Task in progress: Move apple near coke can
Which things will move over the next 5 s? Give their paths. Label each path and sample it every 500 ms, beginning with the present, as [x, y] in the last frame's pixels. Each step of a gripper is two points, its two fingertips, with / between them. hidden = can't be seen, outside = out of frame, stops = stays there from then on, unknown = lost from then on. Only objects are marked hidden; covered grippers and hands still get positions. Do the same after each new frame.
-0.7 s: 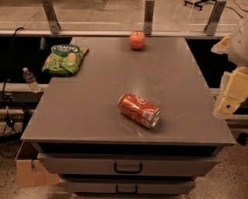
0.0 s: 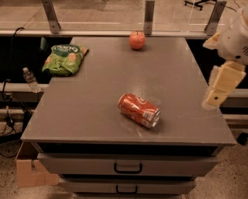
robot gripper: [207, 107]/[204, 45] [179, 91]/[182, 37] [163, 82]/[170, 33] [153, 77]/[164, 31] [139, 67]/[153, 28] [126, 57]/[144, 26] [121, 50]/[141, 26] [120, 45]/[139, 27] [125, 43]/[136, 32] [129, 42]/[135, 35] [131, 41]/[136, 33]

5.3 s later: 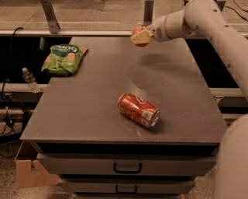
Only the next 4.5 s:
red apple: [141, 37] [141, 48] [148, 58] [154, 69] [156, 80] [156, 88] [154, 90] stops
robot gripper: [132, 40]/[137, 31] [133, 53]/[137, 41] [141, 67]/[143, 51] [149, 79]/[147, 61] [153, 91]/[149, 72] [155, 99]/[147, 79] [154, 101]/[144, 81] [156, 103]/[144, 80] [164, 104]/[145, 75] [179, 93]/[159, 56]

